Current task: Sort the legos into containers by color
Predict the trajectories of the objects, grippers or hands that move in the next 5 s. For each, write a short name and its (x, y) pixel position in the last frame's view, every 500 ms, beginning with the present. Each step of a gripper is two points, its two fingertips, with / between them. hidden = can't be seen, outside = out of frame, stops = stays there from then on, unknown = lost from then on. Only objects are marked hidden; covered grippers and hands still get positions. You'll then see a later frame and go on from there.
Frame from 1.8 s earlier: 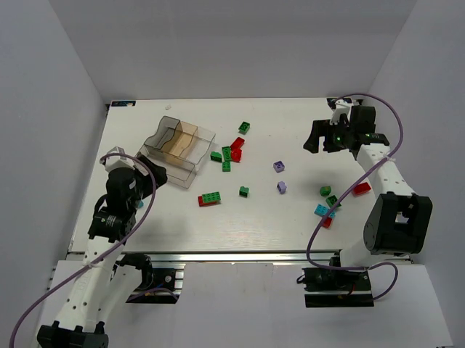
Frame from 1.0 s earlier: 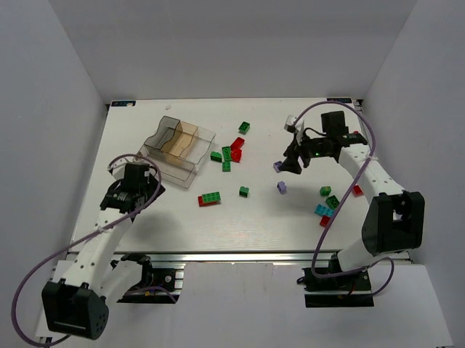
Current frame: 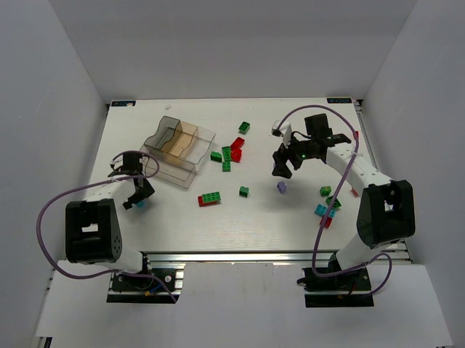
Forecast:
small blue brick: (140, 204) (146, 184) (152, 167) (160, 164) (170, 168) (175, 168) stops
robot's left gripper: (130, 205)/(145, 197) (139, 199)/(144, 196) (148, 161)/(153, 157) (155, 159)/(159, 155) (150, 161)/(163, 149) (154, 146)/(161, 140) (161, 166)/(173, 157) (164, 173)/(175, 163) (164, 176)/(176, 166) (163, 179)/(176, 169) (163, 181)/(176, 170)
robot's right gripper: (272, 173)/(281, 158) (272, 173)/(281, 158) (272, 173)/(281, 158) (272, 171)/(280, 156) (272, 167)/(282, 152) (311, 130)/(319, 128) (325, 142)/(340, 138) (316, 204)/(320, 190) (310, 208)/(318, 191) (311, 209)/(319, 193) (315, 219)/(322, 203)

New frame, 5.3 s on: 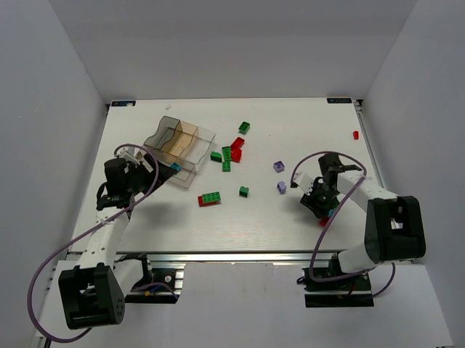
long blue brick: (325, 212) (300, 184) (210, 149) (179, 149) (175, 157) (177, 167) (183, 174) stops
robot's left gripper: (163, 181)/(176, 171) (160, 179)/(173, 168) (156, 177)/(166, 164) (155, 184)/(166, 170) (155, 187)/(167, 173) (156, 187)/(169, 174) (156, 186)/(169, 174) (164, 179)/(168, 177) (160, 176)/(172, 172) (163, 181)/(174, 176) (169, 185)/(181, 182)
robot's right gripper: (317, 216)/(322, 206) (297, 188)/(299, 181) (212, 153)/(212, 145) (178, 150)/(180, 142) (169, 152)/(172, 144) (172, 168)/(174, 159) (178, 168)/(181, 155) (231, 150)/(234, 136) (272, 163)/(278, 148) (291, 163)/(295, 155) (282, 198)/(289, 184)

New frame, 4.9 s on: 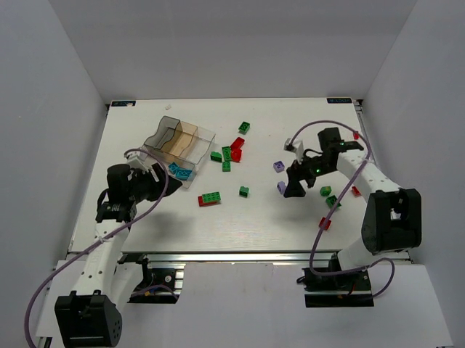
small green brick: (244, 191) (244, 191) hidden hidden (238, 185) hidden hidden hidden (207, 143) hidden hidden
robot's left gripper: (169, 186)/(181, 182) (168, 175)/(182, 175) (166, 173)/(181, 173) (164, 172)/(180, 172) (164, 171)/(179, 171) (163, 170)/(179, 171) (166, 169)/(181, 171) (175, 168)/(185, 171) (198, 183)/(208, 187) (207, 186)/(220, 195) (218, 167)/(236, 173)
robot's right gripper: (284, 195)/(291, 182) (256, 201)/(262, 183) (245, 201)/(251, 183) (244, 196)/(246, 188) (227, 170)/(229, 165) (207, 139)/(210, 134) (202, 142)/(205, 135) (202, 145)/(208, 136) (241, 189)/(241, 167) (262, 194)/(266, 173) (264, 190)/(271, 171)

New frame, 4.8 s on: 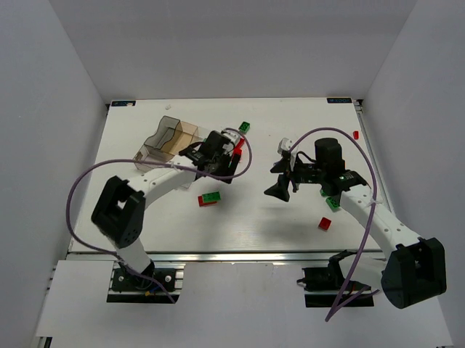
robot's left gripper: (214, 171)/(230, 178) (219, 168)/(237, 173) (224, 167)/(231, 168) (221, 157)/(229, 159) (197, 142)/(205, 142) (194, 144)/(206, 145) (213, 150)/(225, 143) (213, 157)/(224, 145) (213, 161)/(220, 152) (219, 157)/(222, 153) (202, 130)/(208, 128)
robot's right gripper: (264, 191)/(270, 171) (266, 190)/(273, 170) (266, 189)/(274, 168) (267, 188)/(275, 167) (269, 188)/(277, 168) (269, 188)/(277, 168) (269, 188)/(277, 168) (269, 188)/(277, 167) (269, 187)/(278, 167) stops

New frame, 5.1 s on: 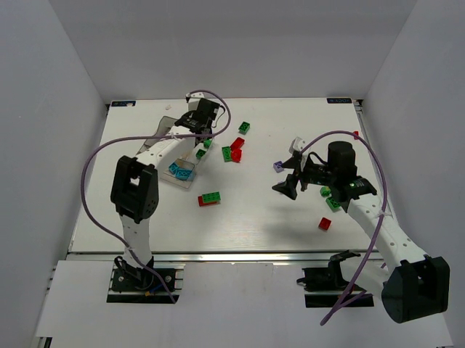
hollow green brick: (244, 128) (244, 128) (244, 128) (244, 128) hidden hidden hidden hidden hidden hidden (203, 149)
robot's left gripper: (196, 135)/(202, 134) (186, 145)/(205, 145) (195, 146)/(209, 147) (223, 144)/(230, 146) (235, 124)/(251, 129) (239, 123)/(256, 129) (240, 128)/(249, 131) (237, 131)/(244, 133) (209, 119)/(217, 120) (196, 143)/(204, 145) (193, 140)/(210, 144)
robot's right gripper: (272, 186)/(281, 165) (273, 185)/(282, 165) (266, 163)/(280, 150) (269, 134)/(269, 134) (283, 154)/(299, 146) (287, 160)/(301, 154) (291, 159)/(303, 153) (297, 158)/(306, 154) (301, 159)/(304, 156) (300, 161)/(304, 158) (297, 165)/(305, 157)

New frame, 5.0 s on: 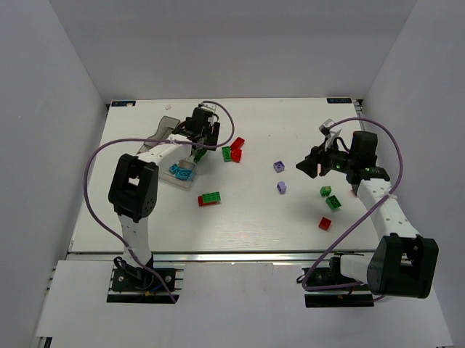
robot's left gripper: (193, 140)/(210, 144) (199, 148)/(210, 150) (201, 150)/(217, 153) (199, 147)/(215, 152) (197, 147)/(213, 151) (174, 138)/(194, 143) (167, 135)/(188, 140) (174, 136)/(191, 141) (202, 146)/(208, 151) (209, 149)/(222, 159) (209, 153)/(222, 161)
robot's right gripper: (297, 165)/(305, 157) (310, 169)/(328, 159) (320, 193)/(337, 182) (322, 195)/(332, 188) (304, 188)/(310, 182) (225, 145)/(228, 136) (197, 146)/(201, 138) (192, 152)/(198, 139) (217, 154)/(225, 138) (259, 169)/(269, 158) (311, 195)/(327, 182)

